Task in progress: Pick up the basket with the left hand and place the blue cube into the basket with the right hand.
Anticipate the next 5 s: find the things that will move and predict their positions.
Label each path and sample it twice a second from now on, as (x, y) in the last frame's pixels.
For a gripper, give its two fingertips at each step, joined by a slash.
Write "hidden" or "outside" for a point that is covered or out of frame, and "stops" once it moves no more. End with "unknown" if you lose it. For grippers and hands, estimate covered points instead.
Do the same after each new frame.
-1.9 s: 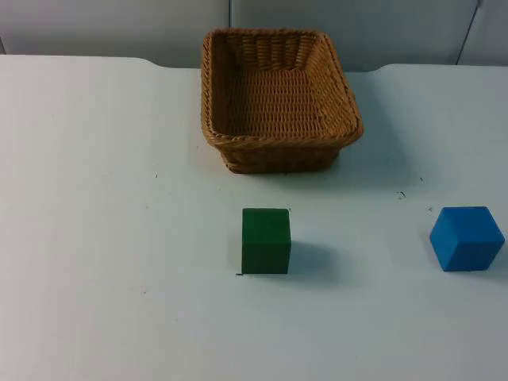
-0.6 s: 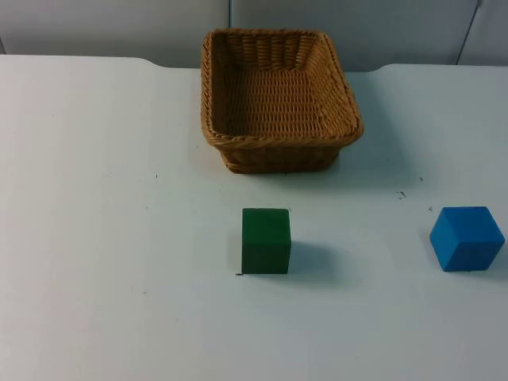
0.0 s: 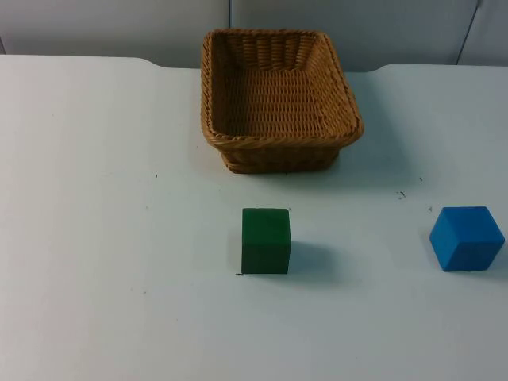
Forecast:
left gripper: outside outside outside outside outside (179, 16)/(111, 42) (224, 53)/(161, 82) (235, 81)/(174, 107) (233, 93)/(189, 111) (228, 101)/(203, 109) (217, 98)/(203, 101)

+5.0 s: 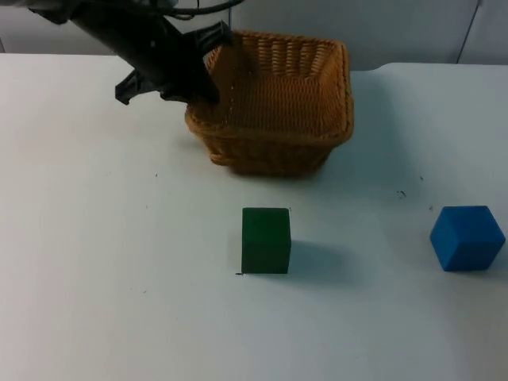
brown wicker basket: (273, 102) (258, 81) (225, 84) (144, 119) (132, 160) (119, 155) (110, 152) stops
blue cube: (467, 238) (467, 238) (467, 238) (467, 238) (467, 238) (467, 238) (467, 238) (467, 238) (467, 238) (463, 237) (442, 158)
left gripper: (217, 98)/(203, 101) (196, 77)/(180, 81) (158, 82)/(140, 86) (71, 114)/(49, 119) (55, 156)/(33, 160) (38, 152)/(17, 157) (29, 150)/(8, 155) stops
right gripper: outside outside outside outside (475, 152)/(506, 152) (446, 189)/(506, 187) (426, 209)/(506, 207) (421, 227)/(506, 225) (429, 242)/(506, 240) (436, 242)/(502, 239) outside

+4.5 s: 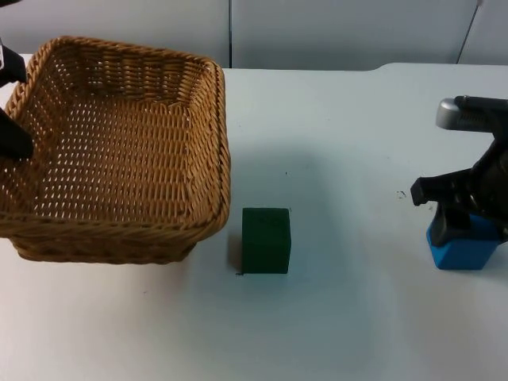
blue cube: (463, 237) (442, 158) (421, 80) (401, 1) (301, 41) (202, 81) (159, 116) (149, 130) (141, 142) (146, 145) (143, 146)
right gripper: (436, 242)/(502, 239) outside outside outside outside (135, 106)/(199, 88) (133, 124)/(196, 107) (122, 139)/(186, 123) (112, 142)/(180, 127) (95, 141)/(182, 125) (97, 117)/(186, 101)

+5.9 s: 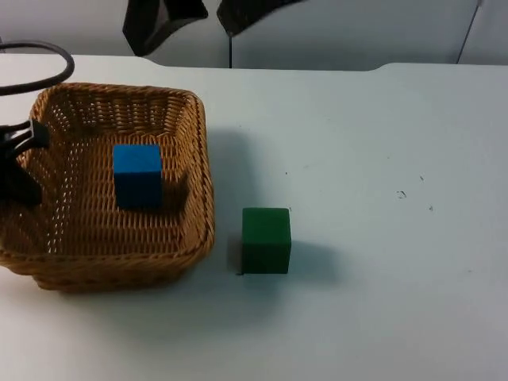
left gripper: (39, 198)/(21, 202) (41, 196)/(22, 200) (63, 189)/(6, 203) (55, 162)/(0, 180) outside outside outside outside outside outside outside
right gripper: (137, 50)/(229, 31) (173, 45)/(267, 25) (221, 47)/(316, 25) (286, 42)/(383, 20) outside (492, 6)/(506, 0) outside outside outside outside outside

